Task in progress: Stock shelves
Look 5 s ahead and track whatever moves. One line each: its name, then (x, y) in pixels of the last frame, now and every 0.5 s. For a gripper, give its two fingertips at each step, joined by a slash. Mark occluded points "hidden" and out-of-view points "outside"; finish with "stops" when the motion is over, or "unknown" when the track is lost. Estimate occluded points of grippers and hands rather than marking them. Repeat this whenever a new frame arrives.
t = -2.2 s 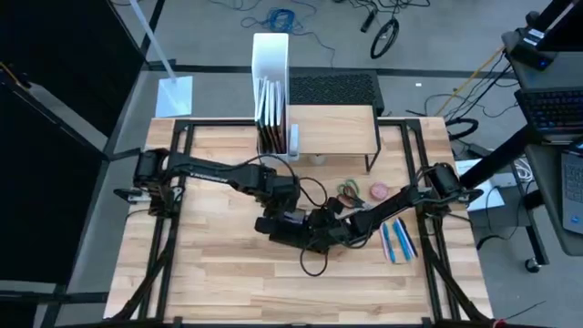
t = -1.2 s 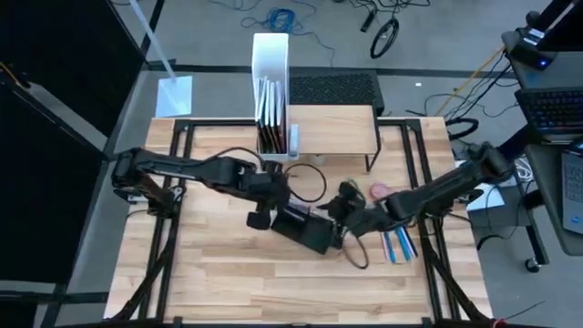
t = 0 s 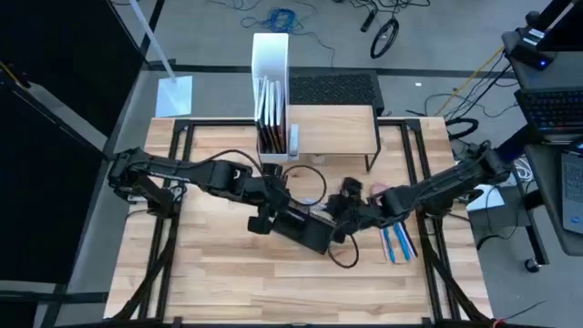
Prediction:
lavender pen: (322, 212) (340, 222) (357, 231) (367, 237) stops
left gripper: (293, 212)/(297, 202) (291, 211)/(295, 201) (289, 209)/(293, 199) (289, 211)/(293, 202) (294, 220)/(297, 212) (295, 226)/(299, 218) (298, 227)/(301, 221) (299, 228)/(302, 223) (298, 230)/(300, 225) stops
right gripper: (321, 213)/(322, 210) (338, 222)/(340, 218) (356, 231)/(358, 226) (357, 237)/(360, 230) (335, 239)/(338, 228) (321, 239)/(323, 227) (316, 237)/(318, 229) stops

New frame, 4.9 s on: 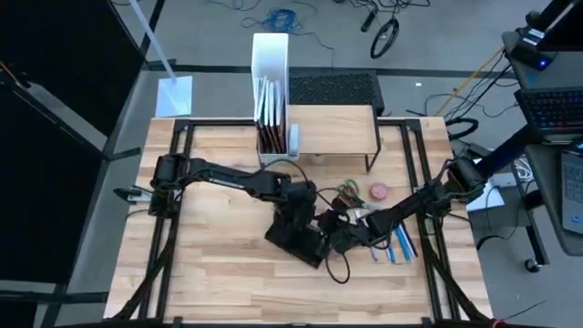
left gripper: (294, 233)/(297, 229) (293, 226)/(297, 220) (288, 221)/(293, 214) (287, 220)/(291, 213) (289, 222)/(292, 216) (290, 221)/(291, 218) (292, 217)/(294, 213) (294, 212)/(296, 209) (297, 210)/(299, 206) stops
right gripper: (314, 233)/(315, 230) (314, 233)/(315, 230) (314, 233)/(315, 230) (314, 233)/(315, 230) (314, 233)/(315, 230) (314, 233)/(315, 230) (313, 226)/(313, 219) (312, 219)/(311, 209) (306, 214)/(305, 204) (303, 211)/(302, 205) (314, 210)/(314, 207)

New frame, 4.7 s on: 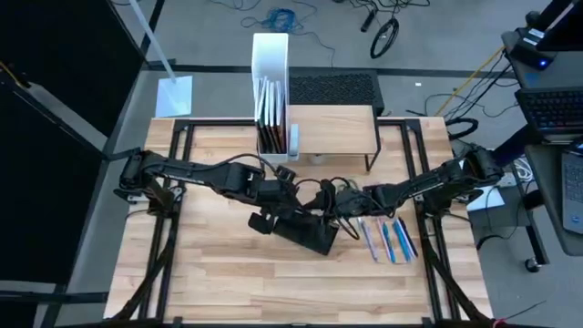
dark brown pen: hidden hidden hidden hidden hidden hidden hidden hidden (304, 215) (309, 211) (320, 212)
left gripper: (299, 210)/(301, 205) (296, 210)/(300, 201) (296, 212)/(300, 202) (297, 216)/(301, 207) (297, 221)/(301, 212) (298, 223)/(302, 216) (299, 224)/(302, 220) (299, 221)/(301, 217) (299, 213)/(301, 210) (303, 207)/(305, 203) (305, 203)/(307, 199)
right gripper: (303, 210)/(303, 206) (321, 211)/(322, 208) (330, 215)/(332, 211) (333, 222)/(337, 214) (336, 229)/(342, 218) (334, 233)/(340, 221) (329, 236)/(335, 223) (325, 234)/(329, 220) (322, 229)/(324, 215) (313, 216)/(315, 206) (316, 212)/(318, 205)

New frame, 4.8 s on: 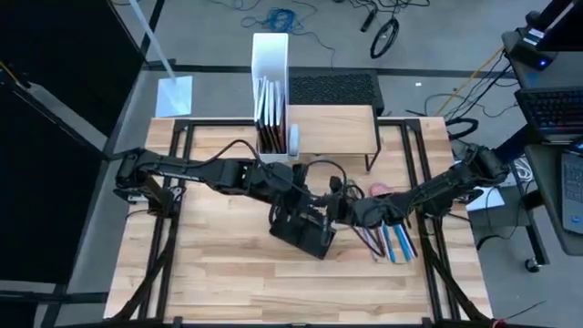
black mesh desk organizer: (302, 231) (302, 231) (302, 231) (302, 231) (302, 231) (296, 229) (286, 224) (275, 220) (259, 219) (229, 220) (223, 220)
dark brown pen: (312, 209) (333, 217) (355, 226) (376, 234) hidden hidden hidden (378, 236) stops
left gripper: (306, 203)/(308, 200) (303, 204)/(306, 198) (300, 204)/(304, 196) (297, 205)/(302, 194) (292, 205)/(296, 194) (284, 204)/(288, 193) (275, 202)/(278, 190) (266, 201)/(267, 188) stops
right gripper: (308, 208)/(309, 201) (329, 218)/(332, 212) (349, 229)/(354, 222) (370, 240)/(377, 232) (355, 237)/(362, 226) (340, 232)/(346, 220) (324, 226)/(328, 214) (309, 220)/(311, 208) (291, 217)/(293, 206) (261, 218)/(263, 206) (262, 217)/(264, 205)

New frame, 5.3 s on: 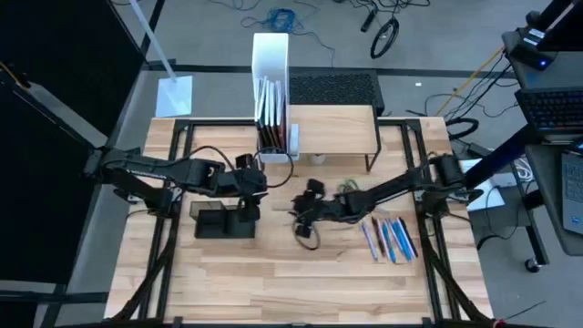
light blue stapler: (294, 140) (294, 140) (294, 140) (294, 140) (293, 140) (292, 140) (294, 139) (295, 138) (297, 137) (300, 138) (321, 164)
left gripper: (268, 194)/(267, 181) (274, 192)/(272, 179) (281, 190)/(279, 177) (261, 198)/(260, 186) (259, 191)/(257, 179) stops
right gripper: (288, 212)/(291, 200) (306, 204)/(310, 192) (303, 193)/(307, 181) (303, 174)/(313, 158) (292, 160)/(304, 145) (286, 151)/(299, 138) (290, 151)/(303, 139) (291, 148)/(303, 137) (296, 146)/(303, 138) (299, 147)/(306, 139) (320, 170)/(327, 164)

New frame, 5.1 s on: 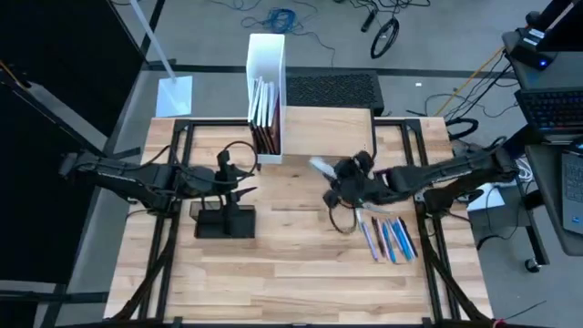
light blue stapler: (325, 169) (336, 226) (339, 230) (342, 234) stops
left gripper: (258, 188)/(255, 175) (258, 188)/(255, 175) (258, 187)/(255, 174) (259, 187)/(256, 174) (261, 186)/(258, 173) (262, 185)/(259, 172) (264, 184)/(261, 171) (252, 146)/(245, 135) (250, 132)/(242, 121) (255, 130)/(251, 120) (255, 127)/(252, 119)
right gripper: (324, 175)/(331, 169) (336, 231)/(342, 225) (339, 237)/(345, 231) (342, 246)/(352, 232) (332, 229)/(342, 214) (322, 211)/(332, 196) (312, 194)/(322, 178) (307, 187)/(316, 170) (302, 191)/(311, 175) stops

